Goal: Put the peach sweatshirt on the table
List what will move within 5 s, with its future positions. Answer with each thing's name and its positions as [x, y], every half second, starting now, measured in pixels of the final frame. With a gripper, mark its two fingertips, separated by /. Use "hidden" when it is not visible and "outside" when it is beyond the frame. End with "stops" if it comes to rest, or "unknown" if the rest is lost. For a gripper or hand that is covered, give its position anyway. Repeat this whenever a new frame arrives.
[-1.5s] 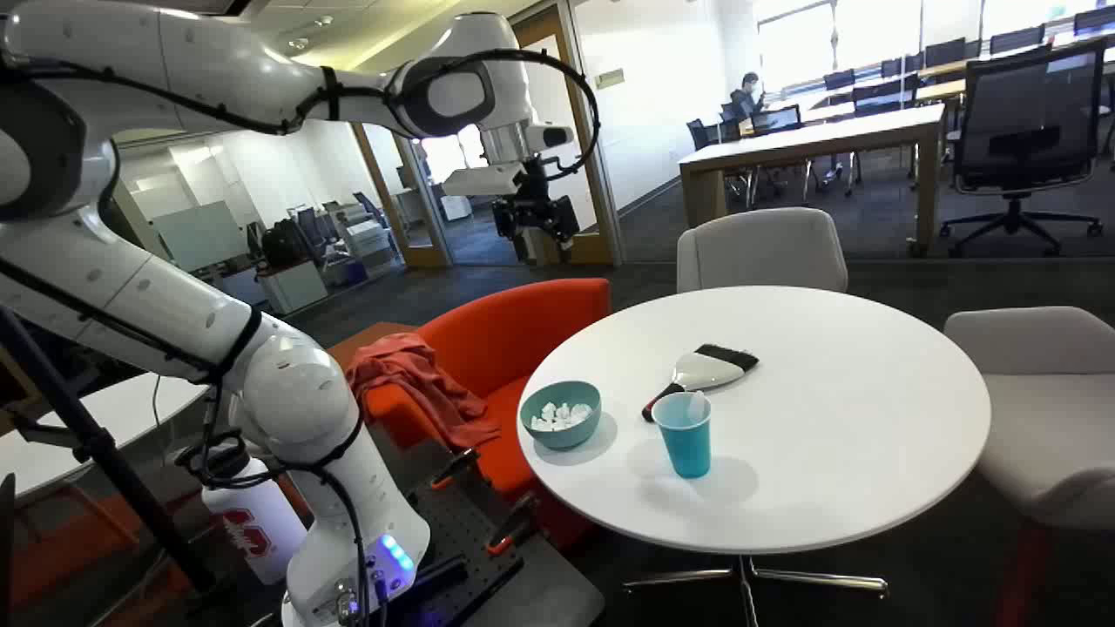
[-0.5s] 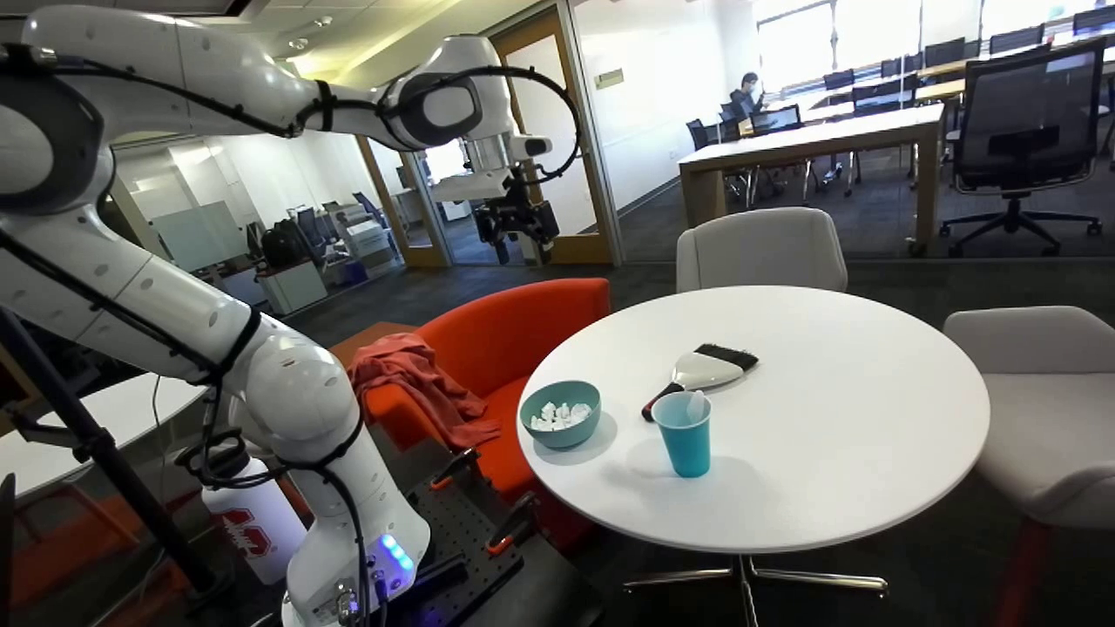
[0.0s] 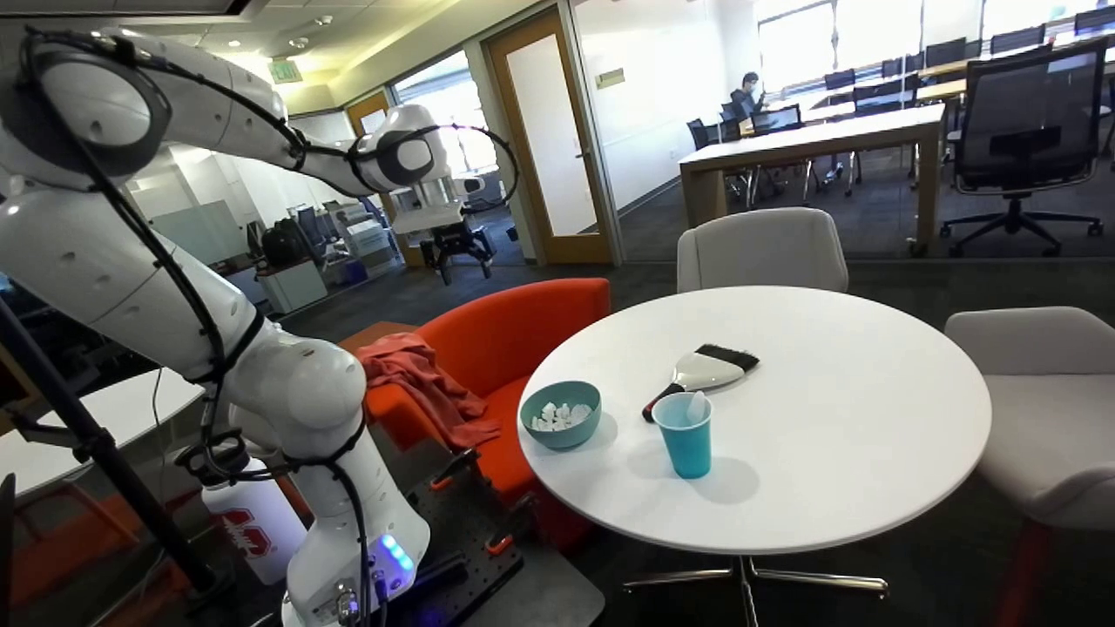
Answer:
gripper: [489, 277]/[452, 283] [457, 293]/[423, 299] [458, 294]/[424, 299] [440, 301]/[407, 307] [408, 323]/[376, 328] [392, 329]/[360, 333] [387, 335]/[355, 339] [351, 345]/[318, 351] [337, 366]/[307, 377] [348, 359]/[326, 377] [354, 352]/[339, 370]

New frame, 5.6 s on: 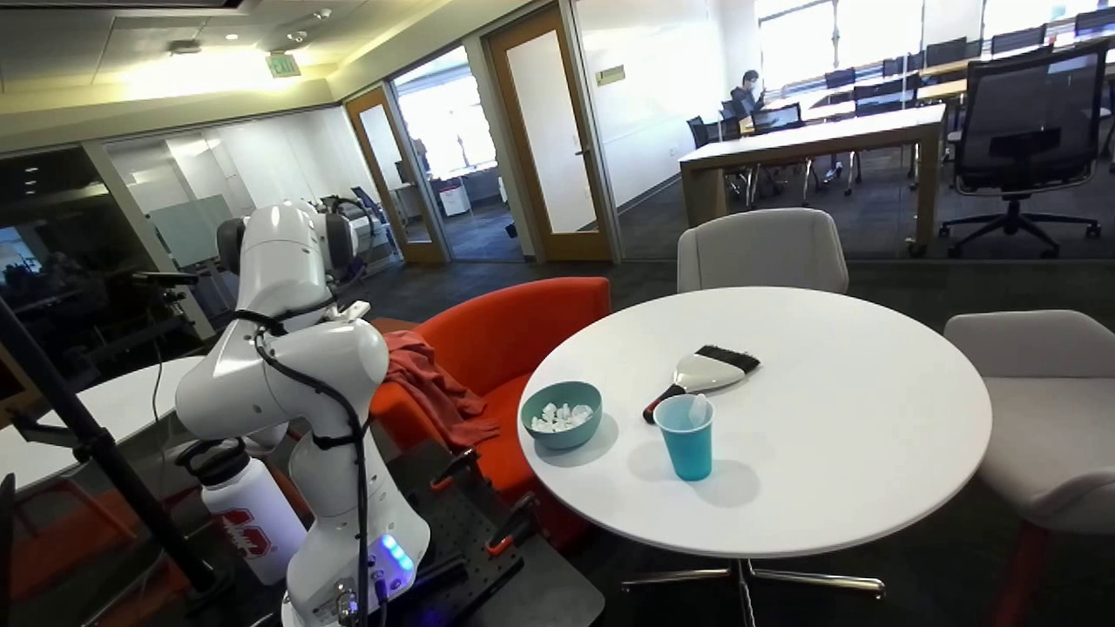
peach sweatshirt: [416, 383] [416, 383] [418, 380] [421, 378] [422, 379] [431, 373] [481, 353] [548, 318] [533, 317] [559, 284] [585, 237]
gripper: [359, 355]/[344, 373] [357, 363]/[350, 370] [354, 366]/[353, 367] [372, 327]/[372, 328] [381, 319]/[380, 319] [426, 306]/[426, 307] [487, 259]/[486, 260] [506, 213]/[506, 214] [506, 214]/[506, 215] [545, 157]/[545, 158] [568, 91]/[568, 92]

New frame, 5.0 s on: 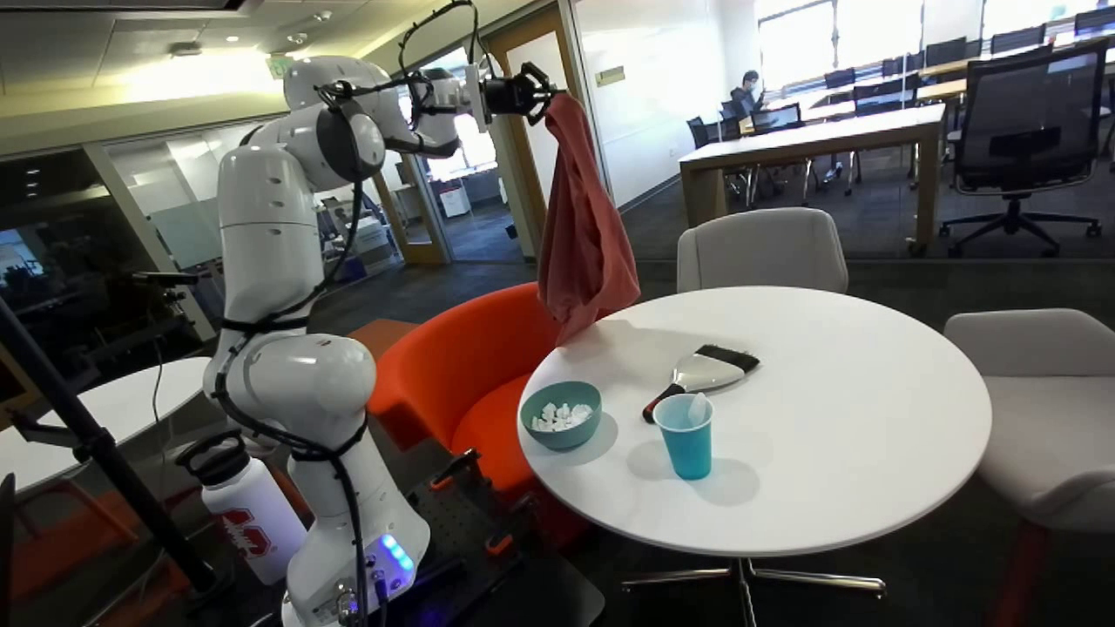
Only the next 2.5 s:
peach sweatshirt: [585, 237] [600, 237] [606, 273] [619, 303] [619, 317] [618, 329]
gripper: [568, 91]/[568, 92] [589, 100]/[589, 101] [588, 153]/[588, 154] [587, 205]/[586, 205] [590, 252]/[590, 253] [588, 292]/[588, 292]

